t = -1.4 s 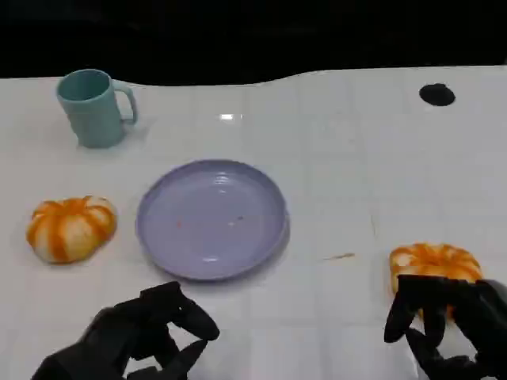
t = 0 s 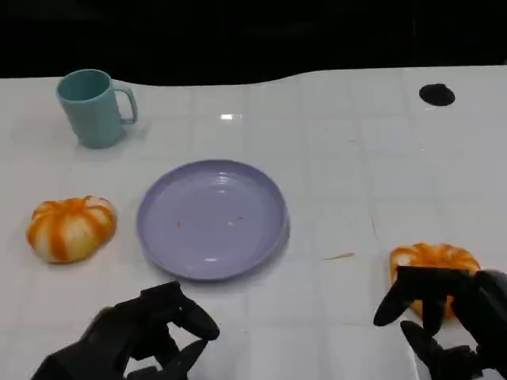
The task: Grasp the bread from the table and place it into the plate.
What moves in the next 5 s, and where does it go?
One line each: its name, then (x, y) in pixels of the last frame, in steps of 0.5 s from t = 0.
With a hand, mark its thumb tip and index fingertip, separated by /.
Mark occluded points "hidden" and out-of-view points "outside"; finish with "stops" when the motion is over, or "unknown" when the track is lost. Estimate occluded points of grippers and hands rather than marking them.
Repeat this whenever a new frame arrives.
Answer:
orange-striped bread roll: (436, 281) (436, 281) (436, 281) (436, 281) (427, 276) (418, 259) (409, 240) (388, 213) (316, 201) (250, 190) (236, 216)
left black robot hand: (205, 341)/(216, 336) (206, 341)/(217, 336) (208, 343)/(220, 338) (209, 344)/(221, 339) (210, 344)/(222, 339) (212, 343)/(224, 339) (214, 342)/(226, 337) (219, 340)/(230, 336) (219, 344)/(232, 340) (222, 351)/(234, 345) (224, 352)/(237, 347)
right black robot hand: (402, 322)/(376, 324) (414, 325)/(379, 271) (429, 329)/(392, 240) (431, 326)/(400, 249) (409, 308)/(387, 251) (395, 289)/(378, 242) (383, 270)/(372, 232) (360, 245)/(353, 211) (294, 235)/(284, 203) (231, 226)/(217, 195) (227, 235)/(204, 185)

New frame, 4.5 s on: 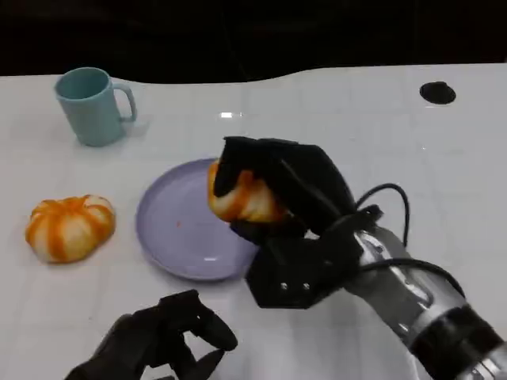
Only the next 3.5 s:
orange-striped bread roll: (250, 190) (236, 216) (228, 233) stops
left black robot hand: (222, 351)/(234, 345) (224, 352)/(237, 347) (226, 352)/(238, 347) (225, 350)/(237, 345) (221, 349)/(233, 345) (217, 348)/(230, 344) (213, 346)/(225, 342) (209, 344)/(221, 340)
right black robot hand: (231, 226)/(217, 195) (227, 235)/(204, 185) (225, 240)/(196, 176) (247, 252)/(216, 180) (303, 273)/(272, 214) (351, 285)/(327, 261) (383, 300)/(361, 290) (414, 316)/(394, 319)

